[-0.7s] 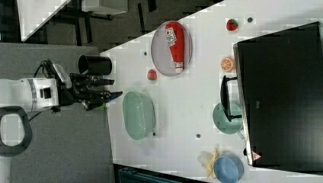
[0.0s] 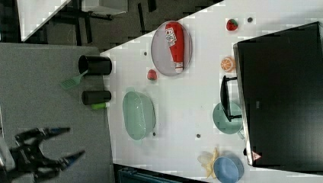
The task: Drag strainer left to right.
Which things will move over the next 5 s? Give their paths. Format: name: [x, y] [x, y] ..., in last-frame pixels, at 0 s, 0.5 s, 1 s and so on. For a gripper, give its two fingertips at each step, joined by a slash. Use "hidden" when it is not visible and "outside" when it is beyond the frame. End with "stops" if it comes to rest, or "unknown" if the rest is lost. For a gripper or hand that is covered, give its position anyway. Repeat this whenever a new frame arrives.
green oval strainer: [139, 115] [139, 115] [139, 115] [139, 115] [139, 115] [140, 115] [142, 114] [151, 112] [163, 109] [174, 107] [185, 106]
black robot gripper: [70, 129]/[85, 151] [90, 126]/[100, 146] [110, 123]/[115, 141] [128, 117]/[131, 135] [143, 111]/[145, 130] [144, 107]/[146, 127] [145, 103]/[147, 125] [155, 100]/[157, 122] [169, 97]/[171, 120] [184, 94]/[185, 119] [198, 92]/[199, 118]

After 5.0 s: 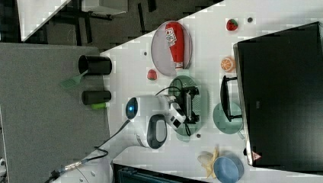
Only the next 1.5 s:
green oval strainer: [185, 106] [189, 107] [192, 109] [192, 109]
black robot gripper: [198, 92]/[199, 118] [192, 95]/[196, 118] [182, 98]/[189, 118] [131, 103]/[140, 127]

